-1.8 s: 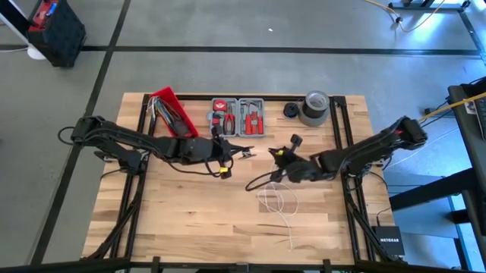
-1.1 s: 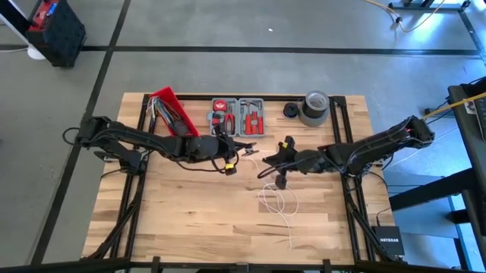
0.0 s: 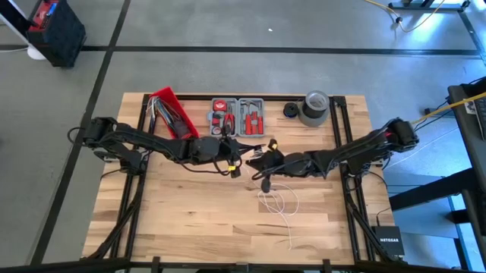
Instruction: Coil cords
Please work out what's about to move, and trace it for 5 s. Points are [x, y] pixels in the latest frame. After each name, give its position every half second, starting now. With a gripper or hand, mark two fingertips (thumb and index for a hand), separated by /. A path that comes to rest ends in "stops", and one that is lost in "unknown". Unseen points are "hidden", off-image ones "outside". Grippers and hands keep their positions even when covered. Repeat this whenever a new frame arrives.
robot's right gripper: [246, 164]/[246, 163] [250, 161]/[251, 160] [270, 173]/[271, 164] [263, 166]/[266, 158] [253, 158]/[257, 149] [246, 163]/[247, 154] [243, 165]/[244, 155] [244, 164]/[244, 155] [239, 161]/[240, 151] [234, 161]/[235, 155] [242, 156]/[242, 156]

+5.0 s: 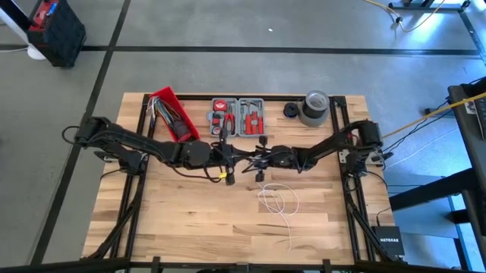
robot's left gripper: [251, 154]/[251, 154] [247, 151]/[247, 151] [242, 147]/[242, 147] [246, 138]/[246, 138] [251, 137]/[251, 137] [251, 136]/[251, 136] [255, 141]/[255, 141] [252, 140]/[252, 140] [248, 146]/[248, 146] stops
robot's right gripper: [242, 156]/[242, 156] [263, 146]/[263, 145] [280, 133]/[280, 133] [275, 139]/[275, 138] [256, 150]/[256, 150] [245, 160]/[245, 159] [246, 152]/[246, 152] [248, 153]/[248, 152] [254, 148]/[254, 148] [255, 155]/[257, 151] [252, 165]/[253, 157]

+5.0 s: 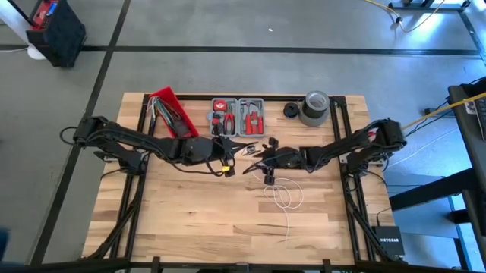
person's hand: outside outside outside [155, 45]/[150, 52] [192, 13]/[187, 19] [243, 3]/[238, 7] [279, 1]/[275, 4] outside outside outside outside
robot's right gripper: [252, 165]/[253, 157] [248, 162]/[249, 158] [258, 150]/[258, 150] [266, 144]/[266, 144] [253, 151]/[253, 151] [248, 153]/[248, 153] [249, 153]/[249, 152] [264, 155]/[265, 146] [264, 170]/[265, 162] [253, 174]/[253, 167] [261, 164]/[261, 163]

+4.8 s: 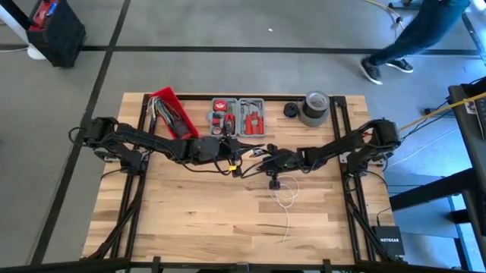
robot's right gripper: [256, 169]/[256, 169] [268, 155]/[268, 155] [275, 145]/[275, 145] [269, 147]/[269, 146] [255, 155]/[255, 155] [246, 161]/[246, 161] [248, 164]/[248, 163] [260, 165]/[261, 160] [264, 172]/[264, 165] [255, 176]/[254, 170] [260, 169]/[260, 168]

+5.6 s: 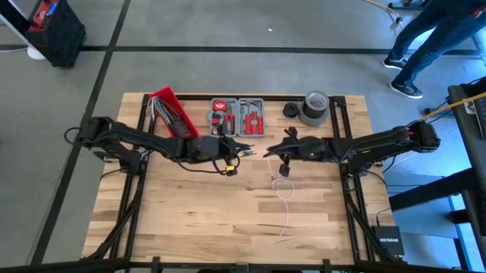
robot's right gripper: [267, 149]/[268, 149] [258, 152]/[258, 152] [239, 158]/[239, 158] [246, 164]/[246, 163] [258, 166]/[259, 161] [248, 172]/[249, 165] [234, 171]/[236, 164] [237, 172]/[237, 168] [235, 175]/[236, 168] [230, 173]/[231, 167] [240, 167]/[240, 166]

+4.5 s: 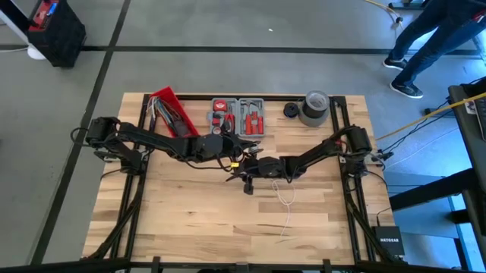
robot's right gripper: [230, 173]/[231, 167] [240, 167]/[240, 166] [260, 161]/[260, 160] [268, 154]/[268, 154] [257, 161]/[257, 160] [244, 161]/[244, 161] [256, 158]/[256, 158] [263, 168]/[264, 162] [262, 170]/[264, 162] [258, 176]/[258, 170] [256, 179]/[257, 172]

